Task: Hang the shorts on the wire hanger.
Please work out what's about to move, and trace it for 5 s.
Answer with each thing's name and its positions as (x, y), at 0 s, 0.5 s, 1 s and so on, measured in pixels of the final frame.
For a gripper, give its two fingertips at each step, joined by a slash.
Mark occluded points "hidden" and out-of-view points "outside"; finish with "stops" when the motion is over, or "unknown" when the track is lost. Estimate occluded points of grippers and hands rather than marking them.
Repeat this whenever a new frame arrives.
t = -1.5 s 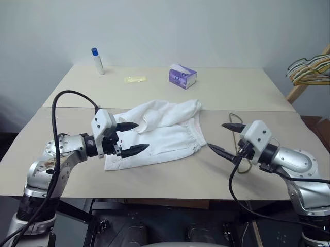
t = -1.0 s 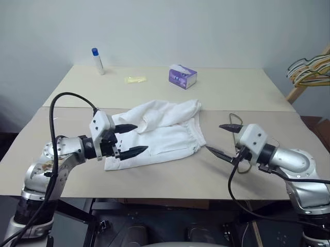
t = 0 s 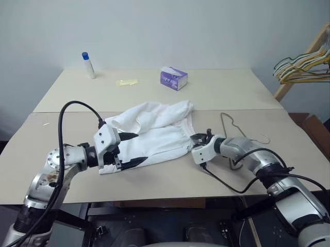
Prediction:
white shorts: (151, 135) (152, 135) (152, 135) (152, 137) (155, 153) (163, 98) (164, 57) (162, 113) (161, 143) (162, 153) (163, 153)
left gripper: (139, 135)/(148, 157) (128, 144)/(133, 161) (117, 152)/(118, 164) (110, 160)/(110, 162) (107, 175)/(107, 177) (131, 141)/(131, 144) outside (127, 124)/(127, 127) (124, 184)/(123, 189) (112, 173)/(110, 188) (100, 130)/(102, 152)
right gripper: (190, 137)/(192, 149) (190, 139)/(192, 148) (191, 140)/(192, 146) (192, 144)/(193, 146) (201, 164)/(201, 166) (200, 87)/(201, 90) (208, 48)/(209, 51) (207, 117)/(207, 120) (209, 151)/(210, 157) (226, 161)/(222, 174) (250, 143)/(239, 159)

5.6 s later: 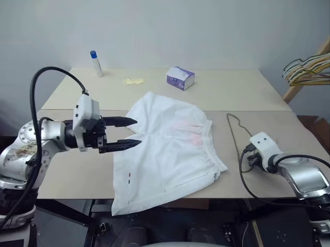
white shorts: (164, 153) (160, 155) (155, 156) (154, 156) (154, 156) (157, 154) (163, 153) stops
olive green wire hanger: (244, 142) (253, 100) (193, 108) (182, 109) (179, 109) (175, 117) (177, 124) (191, 133) (242, 140) (247, 145) (235, 141)
left gripper: (138, 122)/(142, 142) (144, 103)/(152, 119) (150, 96)/(159, 109) (158, 125)/(162, 136) (156, 129)/(156, 130) (146, 130)/(146, 132) (148, 132)/(148, 136) (143, 125)/(146, 138) (133, 115)/(141, 137) (136, 119)/(142, 143) (134, 115)/(141, 138)
right gripper: (250, 157)/(247, 162) (256, 131)/(254, 133) (224, 109)/(223, 112) (214, 105)/(213, 109) (215, 101)/(211, 114) (212, 108)/(206, 129) (202, 130)/(202, 136) (213, 149)/(213, 152) (245, 170)/(245, 171) (248, 173)/(248, 175) (240, 169)/(240, 171)

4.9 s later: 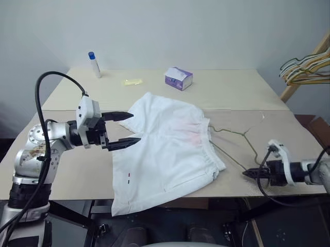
white shorts: (163, 153) (167, 153) (168, 152) (168, 150) (169, 144) (164, 148) (160, 152) (159, 153) (159, 152) (155, 154) (154, 155)
olive green wire hanger: (237, 144) (225, 132) (220, 131) (217, 121) (209, 104) (188, 114) (171, 122) (168, 125) (170, 114) (162, 108) (159, 112)
left gripper: (134, 115)/(141, 138) (132, 115)/(141, 138) (130, 115)/(139, 138) (130, 111)/(138, 135) (132, 107)/(140, 131) (141, 108)/(144, 132) (147, 113)/(145, 137) (145, 132)/(146, 134) (147, 134)/(148, 136) (139, 132)/(139, 133) (135, 135)/(135, 137)
right gripper: (242, 172)/(242, 174) (229, 157)/(229, 158) (226, 156)/(226, 158) (223, 145)/(223, 147) (221, 128)/(221, 129) (209, 131)/(209, 133) (199, 135)/(199, 137) (198, 138)/(197, 140) (205, 124)/(202, 135) (215, 133)/(205, 149) (201, 143)/(195, 153)

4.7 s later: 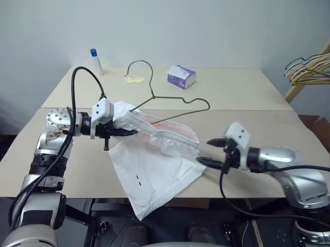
white shorts: (155, 154) (154, 156) (157, 156) (159, 156) (161, 154) (164, 151) (166, 150) (168, 151) (170, 152) (179, 151) (194, 148)
olive green wire hanger: (160, 107) (159, 116) (155, 123) (153, 125) (156, 125) (161, 121) (163, 117) (164, 120) (167, 122) (189, 123) (222, 118)
left gripper: (137, 131)/(138, 133) (133, 138)/(134, 140) (130, 142)/(130, 144) (128, 144)/(128, 145) (132, 142)/(132, 143) (138, 136)/(138, 138) (140, 133)/(140, 135) (140, 134)/(141, 136) (144, 135)/(144, 136) (144, 116)/(149, 122) (144, 83)/(154, 95)
right gripper: (206, 143)/(195, 158) (197, 144)/(194, 150) (201, 141)/(201, 142) (207, 138)/(207, 140) (205, 135)/(205, 137) (204, 134)/(199, 141) (212, 126)/(202, 144) (216, 114)/(209, 132) (197, 129)/(195, 139) (203, 137)/(203, 141) (221, 141)/(221, 144)

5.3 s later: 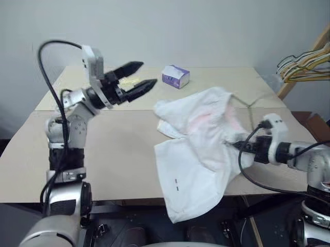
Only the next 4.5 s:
white shorts: (202, 147) (246, 141) (288, 135) (302, 139) (308, 141) (312, 148) (316, 153) stops
left gripper: (143, 63)/(157, 80) (161, 67)/(174, 85) (170, 67)/(183, 90) (173, 69)/(186, 94) (172, 70)/(185, 95) (172, 70)/(185, 95) (172, 71)/(185, 96) (173, 72)/(185, 97) (169, 80)/(181, 103) (156, 97)/(169, 117)
right gripper: (232, 143)/(232, 145) outside outside outside outside outside outside outside outside (273, 65)/(241, 81)

